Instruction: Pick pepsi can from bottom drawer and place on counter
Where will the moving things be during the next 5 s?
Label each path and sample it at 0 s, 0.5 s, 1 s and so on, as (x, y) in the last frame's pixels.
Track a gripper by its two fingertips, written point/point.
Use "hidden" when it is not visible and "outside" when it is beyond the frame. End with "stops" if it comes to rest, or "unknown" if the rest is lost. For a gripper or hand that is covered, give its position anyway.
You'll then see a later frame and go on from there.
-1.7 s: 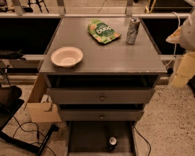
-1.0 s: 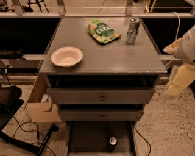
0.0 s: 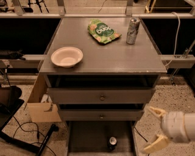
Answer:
robot gripper: (147, 108)/(141, 151) (138, 124)/(136, 155) (133, 129)/(132, 155) (130, 127)/(128, 155) (126, 125)/(123, 155) (124, 130)/(122, 155) (121, 133)/(119, 155) (117, 133)/(116, 155) (112, 131)/(113, 155) (112, 129)/(113, 155) (113, 128)/(112, 154)

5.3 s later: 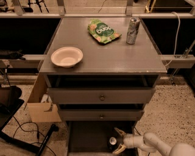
blue pepsi can: (112, 144) (112, 143) (112, 143) (113, 142) (116, 137) (120, 137) (124, 132) (133, 118) (135, 111) (138, 102) (147, 80)
robot gripper: (115, 128)/(113, 153) (111, 133)/(110, 149) (110, 136)/(109, 147) (111, 134)/(110, 145) (114, 129)/(112, 140) (118, 128)/(115, 139) (122, 121)/(119, 133) (130, 106)/(126, 118) (133, 99)/(128, 112) (136, 90)/(131, 101) (144, 68)/(139, 76)

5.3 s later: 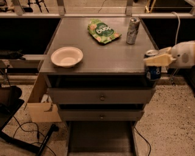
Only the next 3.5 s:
blue pepsi can: (153, 65) (156, 54) (153, 49) (147, 51) (143, 52) (143, 51) (144, 52) (145, 52)
robot gripper: (150, 53)/(144, 60) (154, 42)/(148, 48) (151, 38)/(145, 44) (146, 41)/(139, 47) (142, 42)/(135, 48) (142, 42)/(135, 47) (144, 42)/(136, 49) (146, 42)/(136, 51)

